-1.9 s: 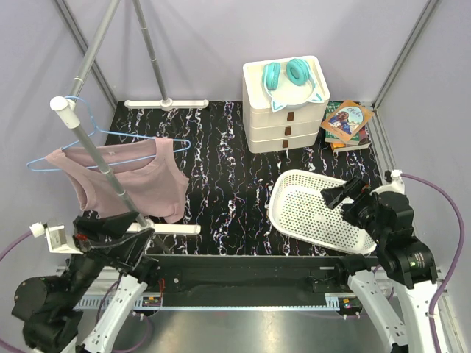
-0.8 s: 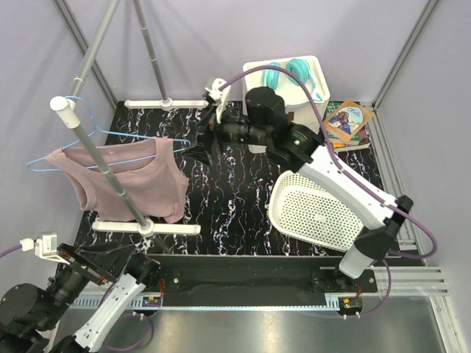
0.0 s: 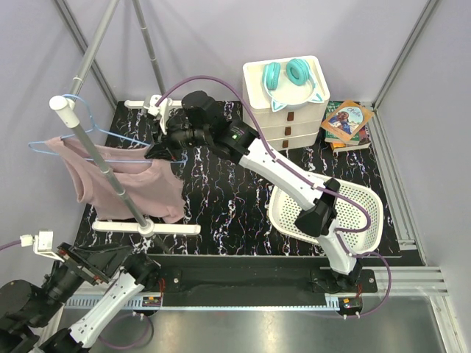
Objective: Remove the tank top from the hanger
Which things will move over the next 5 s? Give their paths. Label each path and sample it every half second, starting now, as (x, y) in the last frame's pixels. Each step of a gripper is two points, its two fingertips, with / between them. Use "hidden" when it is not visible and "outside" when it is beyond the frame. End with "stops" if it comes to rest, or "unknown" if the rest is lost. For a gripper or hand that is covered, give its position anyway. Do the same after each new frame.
pink tank top: (125, 181) (131, 171) (144, 151) (192, 183) (208, 194) (210, 194) (210, 188) (216, 196) (220, 199) (222, 200) (224, 201)
blue wire hanger: (102, 141) (110, 125) (139, 98) (197, 148) (218, 163) (225, 161) (232, 153) (234, 165) (237, 171) (239, 174) (242, 176)
robot's left gripper: (118, 244)/(130, 246) (130, 241)/(142, 244) (154, 235)/(164, 245) (187, 200)/(193, 207) (221, 185)/(232, 186) (241, 171)/(253, 169) (261, 160)/(261, 160) (258, 171)/(258, 171) (262, 178)/(262, 178) (266, 181)/(266, 181) (267, 185)/(267, 185)
robot's right gripper: (147, 155)/(147, 155) (151, 143)/(151, 143) (171, 124)/(171, 124) (230, 176)/(230, 176) (243, 193)/(243, 193) (243, 196)/(243, 195) (242, 208)/(259, 198) (271, 211)/(283, 206) (260, 200)/(273, 198) (252, 208)/(262, 203) (247, 208)/(254, 204)

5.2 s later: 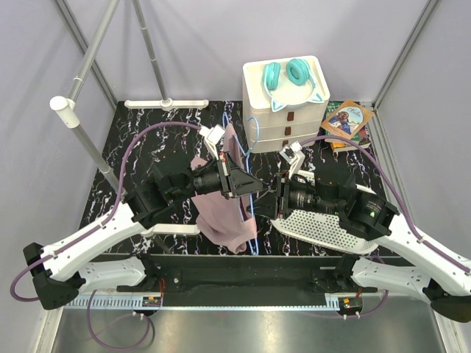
pink tank top: (225, 201) (224, 196) (222, 187) (216, 197) (213, 195) (218, 180) (279, 156) (327, 163) (332, 174) (323, 198) (321, 206)
blue wire hanger: (243, 176) (230, 166) (208, 148) (203, 170) (208, 185) (202, 191) (207, 188) (208, 166) (210, 163) (220, 163) (217, 163)
robot's left gripper: (267, 185)/(267, 185) (250, 168)/(250, 168) (235, 140)/(235, 140) (227, 158)/(227, 158) (230, 177)/(230, 176) (226, 189)/(226, 188) (229, 182)/(230, 182) (237, 170)/(237, 170) (236, 166)/(236, 166) (246, 165)/(246, 165) (246, 163)/(247, 163)
robot's right gripper: (247, 208)/(251, 205) (250, 207)/(250, 207) (262, 203)/(262, 203) (244, 192)/(244, 192) (228, 165)/(228, 165) (227, 145)/(227, 145) (303, 96)/(303, 96) (378, 66)/(378, 66) (364, 97)/(364, 97) (320, 185)/(337, 187) (284, 195)/(307, 191)

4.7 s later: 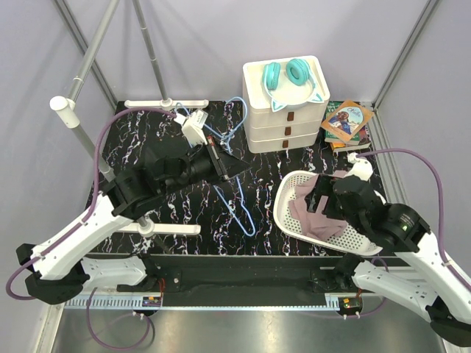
blue wire hanger: (222, 163) (214, 163) (208, 162) (225, 144) (197, 108) (144, 81) (123, 83) (120, 88) (116, 88) (122, 83) (122, 82)
robot's left gripper: (248, 165)/(249, 165) (240, 161)/(240, 161) (232, 155)/(232, 154) (220, 168)/(232, 154) (210, 193)/(218, 181) (203, 210)/(209, 195) (200, 214)/(207, 200) (200, 215)/(208, 200) (207, 214)/(217, 199) (228, 211)/(241, 199) (236, 224)/(245, 213)
robot's right gripper: (307, 198)/(334, 202) (260, 201)/(277, 191) (239, 208)/(245, 200) (261, 191)/(261, 191) (238, 161)/(238, 161) (187, 116)/(187, 116) (169, 126)/(169, 126) (168, 123)/(173, 120) (189, 117)/(212, 111) (244, 163)/(269, 161) (264, 208)/(281, 215)

